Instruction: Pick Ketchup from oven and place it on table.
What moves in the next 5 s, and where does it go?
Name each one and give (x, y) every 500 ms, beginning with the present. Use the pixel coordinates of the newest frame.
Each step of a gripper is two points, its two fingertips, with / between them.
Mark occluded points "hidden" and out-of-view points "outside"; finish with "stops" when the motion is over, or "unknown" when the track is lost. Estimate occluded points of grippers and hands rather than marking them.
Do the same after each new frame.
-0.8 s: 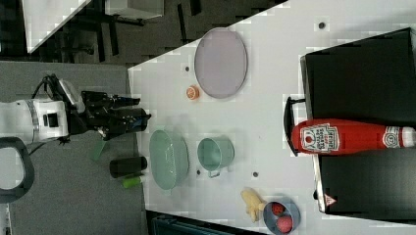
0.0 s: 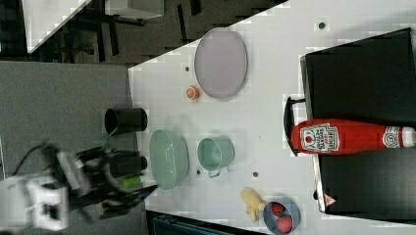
red ketchup bottle: (351, 137) (351, 137) (351, 137) (345, 135) (325, 128) (304, 121) (288, 124) (273, 131) (258, 138) (254, 131) (255, 129)
black robot gripper: (138, 153)/(158, 186) (222, 138)/(237, 177) (269, 123)/(282, 165) (300, 112)/(311, 154) (292, 111)/(300, 147) (283, 111)/(289, 139) (271, 116)/(276, 140) (259, 123)/(263, 145) (247, 131)/(250, 150) (243, 124)/(246, 143) (216, 115)/(222, 137)

